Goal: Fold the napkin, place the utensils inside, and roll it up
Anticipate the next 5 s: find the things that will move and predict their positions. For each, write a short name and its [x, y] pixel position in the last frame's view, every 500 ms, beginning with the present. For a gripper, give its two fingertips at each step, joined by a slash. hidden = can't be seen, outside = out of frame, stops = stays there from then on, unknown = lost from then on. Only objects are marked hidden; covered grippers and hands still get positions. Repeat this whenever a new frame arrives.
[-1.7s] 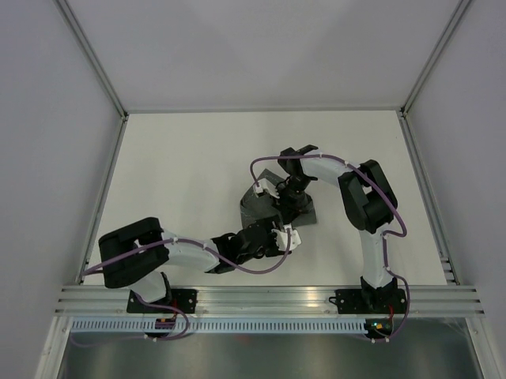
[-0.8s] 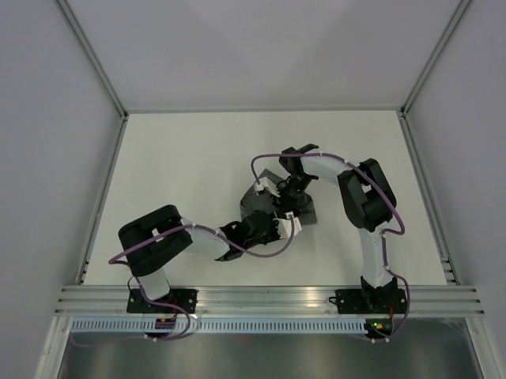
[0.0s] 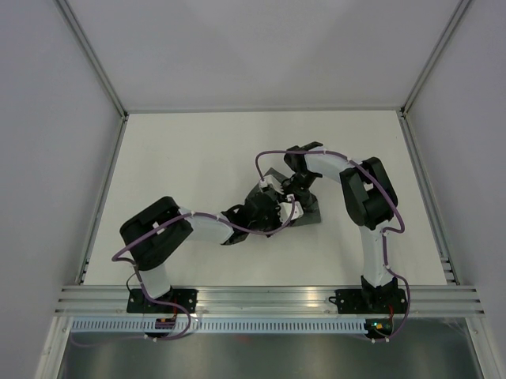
robot's left gripper: [284, 218]/[286, 225] [287, 217]/[289, 222] [287, 217]/[289, 222] [287, 217]/[289, 221] [287, 218]/[289, 222] [288, 220]/[289, 223] [288, 220]/[289, 223] [286, 219]/[287, 222] [274, 217]/[278, 222] [242, 179]/[251, 182] [202, 159]/[220, 162]
robot's right gripper: [289, 224]/[288, 222] [293, 220]/[293, 215] [300, 207]/[301, 201] [320, 201]/[322, 191] [305, 225]/[305, 209] [295, 229]/[293, 213] [292, 223]/[291, 216] [291, 220]/[290, 217] [289, 220]/[288, 217] stops

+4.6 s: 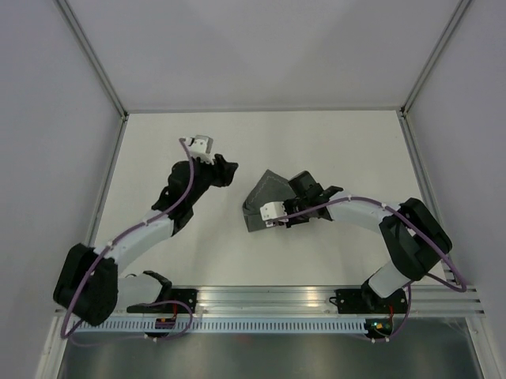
dark grey napkin: [277, 204] [277, 204] [277, 203] [277, 203] [277, 203] [279, 203] [281, 203] [287, 204] [293, 205] [296, 208] [298, 211]
robot's left gripper: [224, 161]/[236, 163] [205, 158]/[225, 165] [257, 180]/[273, 198] [272, 208]/[283, 230] [281, 211]/[290, 231] [281, 210]/[287, 223] [285, 215]/[287, 219] [291, 216]/[293, 221] [294, 218]/[296, 222] [298, 222]/[299, 226] [300, 224]/[302, 227]
robot's right gripper: [288, 219]/[287, 216] [287, 217]/[287, 215] [287, 216]/[286, 214] [287, 216]/[286, 214] [287, 217]/[286, 215] [287, 217]/[286, 215] [288, 218]/[288, 216] [295, 219]/[294, 214] [306, 197]/[306, 191] [330, 199]/[333, 191] [315, 228]/[316, 218]

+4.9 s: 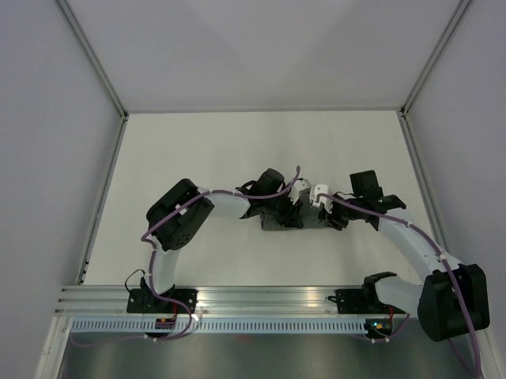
dark grey napkin: [298, 210] [298, 213] [298, 214] [297, 215] [296, 217] [293, 218] [289, 218] stops
robot's left gripper: [300, 224]/[302, 227] [301, 226]/[302, 229] [299, 225]/[301, 228] [298, 228]/[300, 230] [298, 231]/[299, 234] [297, 232]/[298, 234] [288, 229]/[292, 232] [271, 217]/[279, 222] [241, 190]/[257, 199] [273, 207]/[285, 225] [285, 213]/[294, 231]
robot's right gripper: [319, 222]/[320, 212] [308, 235]/[308, 225] [305, 230]/[305, 222] [309, 237]/[309, 221] [308, 241]/[307, 226] [305, 235]/[305, 229] [302, 230]/[302, 227] [301, 226]/[301, 224] stops

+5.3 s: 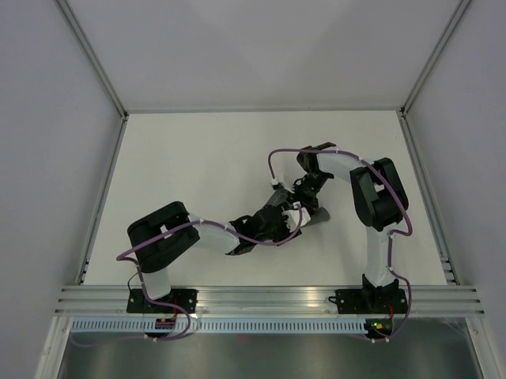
dark grey napkin: [286, 216] [288, 215] [292, 215] [294, 214] [294, 214] [294, 214] [294, 214] [292, 214] [291, 213] [293, 211] [296, 211]
robot's left gripper: [286, 216]/[293, 230] [290, 220]/[293, 224] [293, 220]/[296, 223] [295, 221]/[297, 224] [295, 222]/[297, 224] [295, 222]/[297, 224] [294, 222]/[296, 224] [292, 221]/[295, 223] [279, 220]/[285, 224] [255, 201]/[265, 206] [253, 197]/[265, 205]
robot's right gripper: [300, 224]/[300, 223] [300, 224]/[300, 223] [303, 218]/[304, 212] [315, 203]/[318, 191] [310, 236]/[310, 219] [304, 232]/[304, 215] [302, 230]/[302, 217] [299, 222]/[299, 218] [297, 223]/[296, 219] [301, 221]/[300, 217] [301, 219]/[301, 215]

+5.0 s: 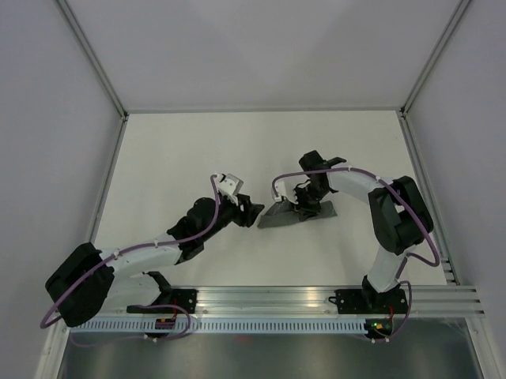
dark grey napkin: [296, 211] [296, 211] [296, 211] [296, 211] [297, 210] [302, 211] [307, 214] [310, 216] [310, 217] [309, 217] [306, 217]
robot's left gripper: [251, 196]/[263, 204] [289, 209]/[299, 225] [296, 215]/[303, 231] [294, 212]/[302, 227] [298, 216]/[298, 217] [304, 219]/[304, 219] [308, 221]/[308, 221] [311, 222]/[311, 222] [308, 221]/[308, 221] stops
robot's right gripper: [301, 219]/[301, 215] [301, 219]/[300, 215] [301, 219]/[300, 216] [301, 219]/[300, 216] [302, 219]/[301, 216] [307, 219]/[307, 213] [318, 201]/[319, 194] [336, 204]/[340, 194] [323, 229]/[325, 213] [316, 226]/[317, 210] [314, 222]/[314, 217]

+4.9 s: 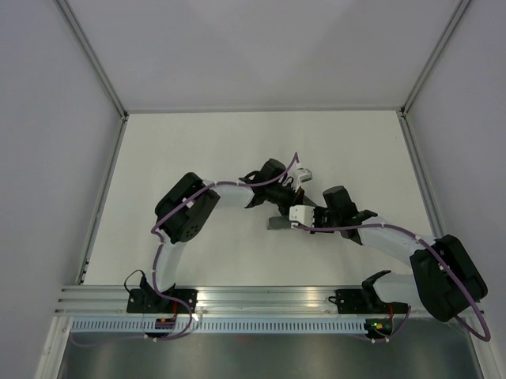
dark grey napkin: [307, 217] [301, 215] [297, 214] [296, 212] [296, 210] [296, 210] [296, 210] [298, 211] [301, 212] [303, 217] [304, 222]
robot's left gripper: [305, 222]/[305, 223] [296, 218]/[300, 221] [276, 213]/[282, 216] [257, 214]/[265, 219] [278, 210]/[287, 225] [295, 210]/[299, 226] [298, 208]/[301, 222] [300, 209]/[301, 215] [303, 211]/[304, 217] [305, 217]/[306, 222] [308, 222]/[309, 226]
robot's right gripper: [314, 222]/[314, 217] [307, 220]/[307, 216] [304, 218]/[303, 215] [304, 217]/[303, 214] [304, 216]/[303, 214] [304, 216]/[303, 214] [304, 216]/[304, 214] [306, 216]/[305, 214] [315, 215]/[315, 206] [328, 196]/[331, 186] [341, 203]/[345, 189]

